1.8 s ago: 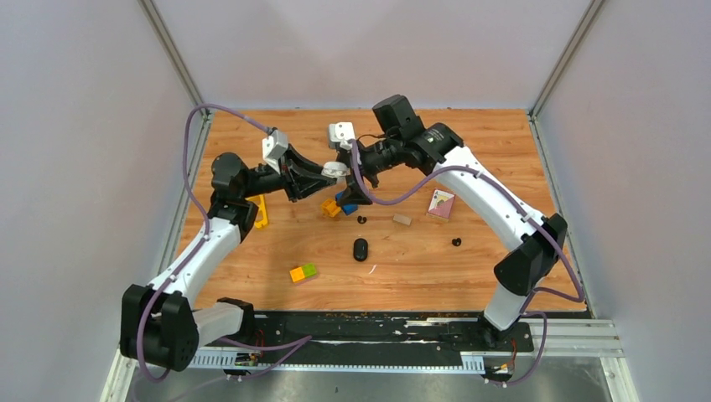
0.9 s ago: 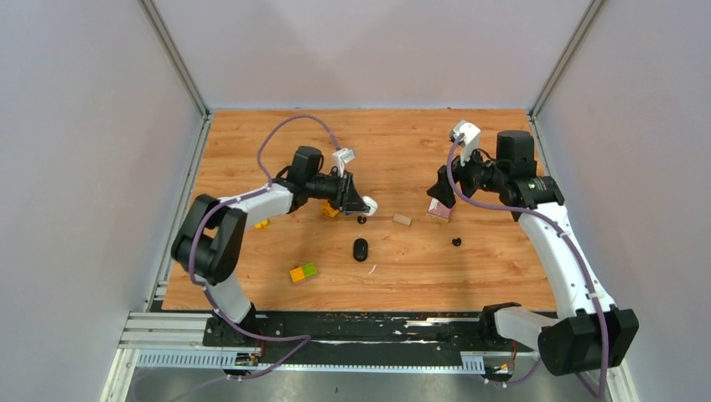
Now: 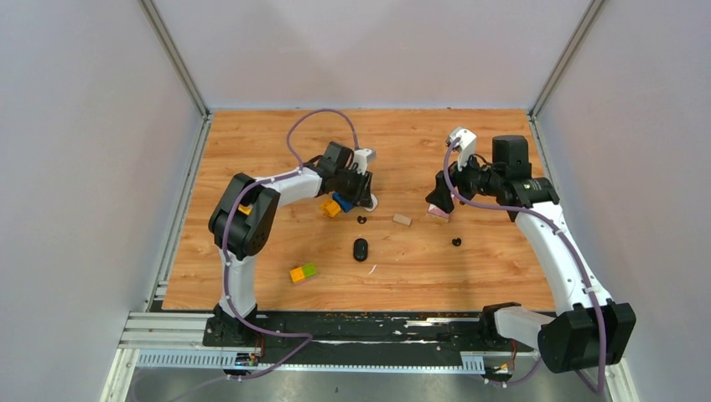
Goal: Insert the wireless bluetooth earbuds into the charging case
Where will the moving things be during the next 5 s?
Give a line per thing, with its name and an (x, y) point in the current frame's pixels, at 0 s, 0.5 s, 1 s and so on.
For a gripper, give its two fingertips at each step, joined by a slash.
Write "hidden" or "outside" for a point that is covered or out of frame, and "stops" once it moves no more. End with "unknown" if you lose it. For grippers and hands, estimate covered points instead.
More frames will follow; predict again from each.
black charging case: (360, 249) (360, 249) (360, 249) (360, 249) hidden hidden hidden hidden hidden hidden (361, 186)
robot's left gripper: (367, 203)/(373, 206) (338, 169)/(348, 176) (299, 202)/(310, 206) (277, 196)/(289, 198) (276, 198)/(288, 199) (285, 194)/(294, 194) (330, 180)/(337, 186) (351, 172)/(355, 178) (356, 171)/(359, 175) (358, 172)/(360, 174) (357, 191)/(357, 196)
robot's right gripper: (426, 198)/(445, 180) (415, 202)/(426, 182) (379, 236)/(375, 223) (377, 242)/(361, 231) (369, 253)/(352, 244) (375, 249)/(366, 241) (365, 190)/(365, 174) (359, 180)/(360, 164) (360, 178)/(361, 162) (358, 178)/(360, 161) (373, 189)/(373, 166)

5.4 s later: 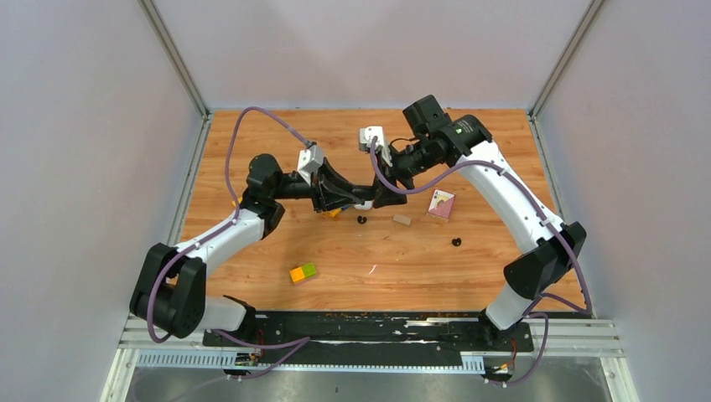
robot's right gripper: (374, 206)/(372, 190) (373, 200)/(373, 194) (373, 198)/(373, 191) (373, 198)/(373, 191) (375, 197)/(375, 190) (375, 197)/(375, 190) (376, 195)/(378, 186) (381, 176)/(384, 170) (372, 189)/(375, 173) (370, 190)/(374, 175) (368, 178)/(373, 167)

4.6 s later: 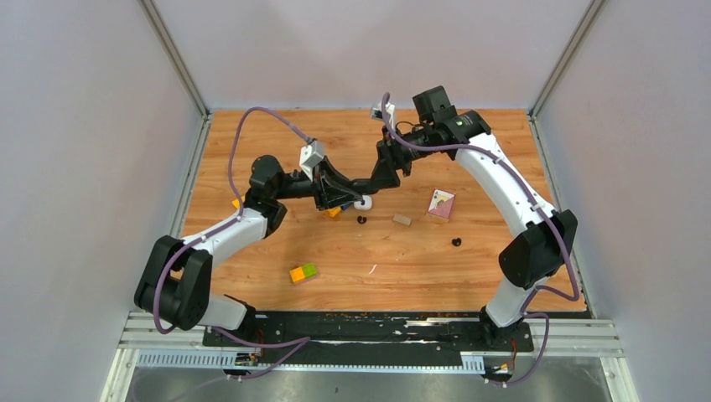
black charging case: (364, 187) (366, 186) (362, 183) (357, 179) (355, 183) (354, 185) (353, 185) (351, 185) stops
robot's left gripper: (363, 192)/(363, 197) (364, 194)/(364, 199) (363, 193)/(363, 198) (355, 187)/(355, 192) (353, 193)/(354, 197) (351, 194)/(352, 198) (351, 194)/(352, 198) (350, 193)/(351, 197) stops
robot's right gripper: (368, 187)/(373, 174) (367, 177)/(372, 166) (390, 150)/(394, 141) (447, 237)/(447, 234) (448, 254)/(448, 249) (457, 249)/(456, 243) (459, 247)/(457, 240) (457, 248)/(456, 242) (456, 244)/(454, 238) (455, 237)/(454, 234) (453, 233)/(453, 231)

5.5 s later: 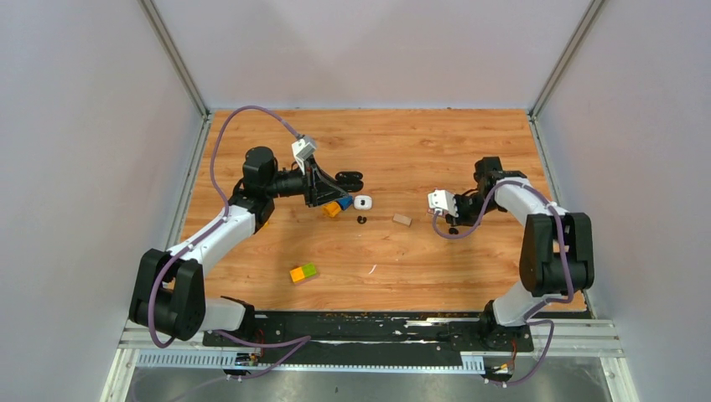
black charging case: (349, 181) (349, 181) (349, 181) (349, 181) (349, 181) (349, 181) (349, 181) (350, 186) (355, 199) stops
black earbud: (453, 231) (453, 231) (453, 232) (453, 235) (453, 235) (453, 235) (453, 231) hidden (386, 200) hidden hidden
robot's left gripper: (346, 190)/(348, 193) (346, 190)/(348, 194) (346, 190)/(348, 194) (346, 190)/(348, 194) (346, 190)/(348, 193) (346, 190)/(348, 193) (346, 190)/(348, 193) (347, 192)/(348, 197) (351, 209)/(351, 215) (353, 212)/(353, 218) (357, 201)/(358, 207)
robot's right gripper: (451, 225)/(451, 221) (453, 230)/(452, 224) (453, 231)/(451, 224) (451, 240)/(450, 233) (452, 240)/(451, 233) (452, 237)/(452, 233) (453, 235)/(453, 233) (431, 208)/(430, 207) (380, 204)/(380, 202) (373, 206)/(373, 204) (371, 205)/(371, 203)

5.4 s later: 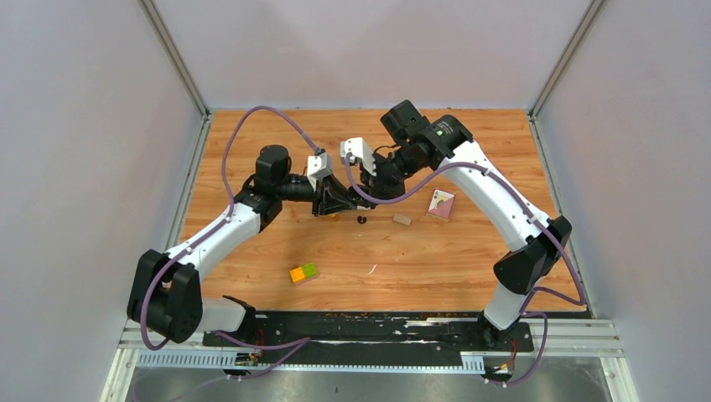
black charging case: (359, 198) (360, 196) (361, 195) (362, 194) (363, 193) (363, 193) (360, 188) (347, 176) (326, 161) (305, 146) (303, 149)
robot's left gripper: (358, 201)/(358, 207) (358, 202)/(359, 207) (359, 200)/(359, 205) (359, 200)/(360, 205) (360, 198)/(361, 203) (361, 196)/(361, 202) (359, 194)/(360, 200) (331, 170)/(333, 174) (306, 151)/(309, 154) (301, 152)/(304, 155) (301, 157)/(304, 160)
robot's right gripper: (371, 204)/(371, 203) (370, 203)/(370, 201) (370, 195)/(369, 193) (372, 196)/(372, 195) (375, 195)/(375, 193) (372, 196)/(372, 194) (373, 190)/(374, 181) (409, 186)/(410, 182) (370, 226)/(370, 223) (368, 218)/(368, 217) (367, 218)/(366, 216)

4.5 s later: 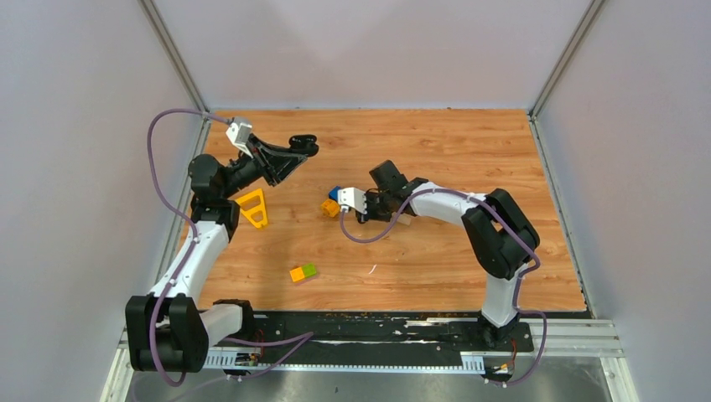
black earbud: (361, 219) (361, 219) hidden hidden (337, 237) (337, 237) hidden (339, 234) stops
robot's right gripper: (368, 218)/(368, 216) (367, 219)/(366, 216) (354, 228)/(353, 224) (352, 227)/(351, 224) (337, 235)/(337, 233) (337, 241)/(336, 238) (325, 244)/(325, 241) (338, 244)/(339, 241) (360, 226)/(362, 222) (341, 240)/(344, 236) (337, 234)/(340, 232)

